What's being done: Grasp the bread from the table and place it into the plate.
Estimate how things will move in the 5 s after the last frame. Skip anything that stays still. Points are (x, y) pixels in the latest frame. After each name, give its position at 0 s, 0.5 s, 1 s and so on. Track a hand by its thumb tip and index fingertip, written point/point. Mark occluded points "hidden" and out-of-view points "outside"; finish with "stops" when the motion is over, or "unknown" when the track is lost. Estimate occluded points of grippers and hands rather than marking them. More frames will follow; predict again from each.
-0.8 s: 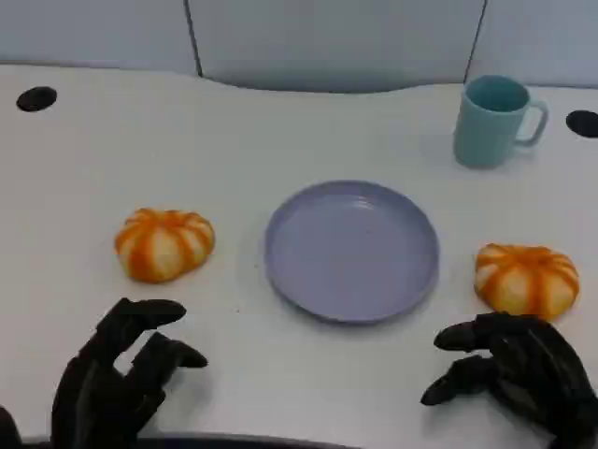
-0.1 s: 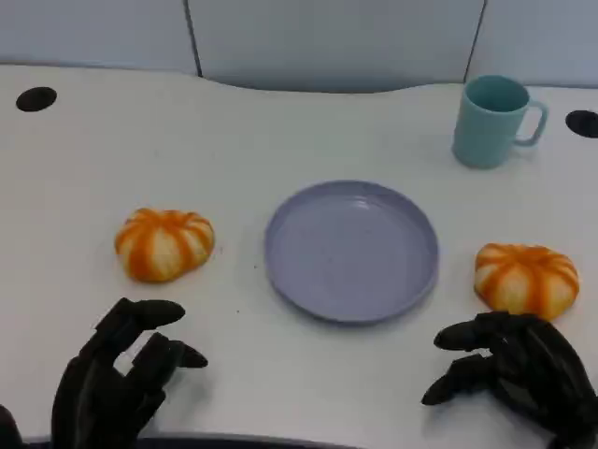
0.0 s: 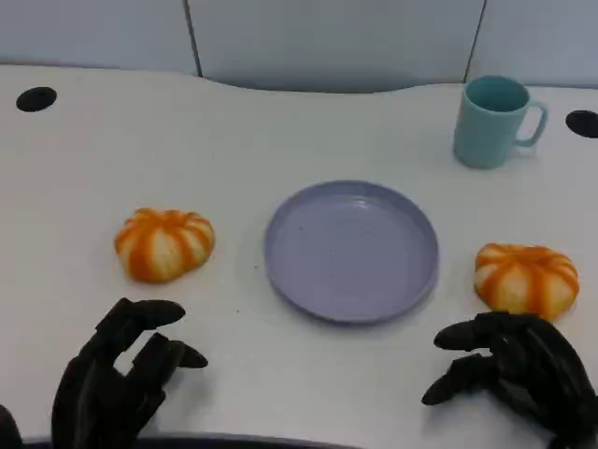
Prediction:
orange striped bread roll: (164, 245) (164, 245) (164, 245) (164, 245) (164, 245) (165, 244) (167, 243) (166, 248) (172, 233) (217, 206) (303, 188)
left robot hand: (206, 363)/(184, 311) (199, 344)/(200, 281) (190, 319)/(211, 243) (179, 279)/(201, 191) (172, 264)/(188, 188) (168, 269)/(183, 213) (170, 272)/(184, 224) (167, 276)/(182, 233) (176, 262)/(184, 219) (220, 237)/(225, 194) (295, 219)/(310, 176)

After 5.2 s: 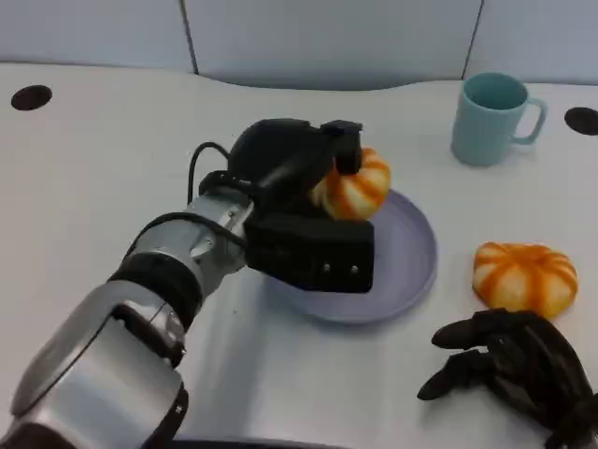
orange striped bread roll: (343, 182) (361, 222) (352, 239) (356, 259) (356, 272) stops
left robot hand: (330, 214)/(349, 171) (340, 248)/(372, 209) (334, 260)/(364, 225) (328, 258)/(353, 213) (326, 249)/(349, 186) (319, 222)/(321, 146) (265, 241)/(251, 180) (225, 291)/(202, 239) (206, 342)/(180, 294) (206, 363)/(178, 321) (209, 369)/(179, 329)
right robot hand: (419, 397)/(433, 341) (408, 399)/(422, 344) (406, 400)/(420, 346) (405, 398)/(420, 346) (404, 398)/(421, 346) (404, 396)/(422, 346) (405, 393)/(424, 343) (406, 393)/(425, 343) (407, 397)/(426, 347) (409, 403)/(427, 352) (414, 398)/(432, 348)

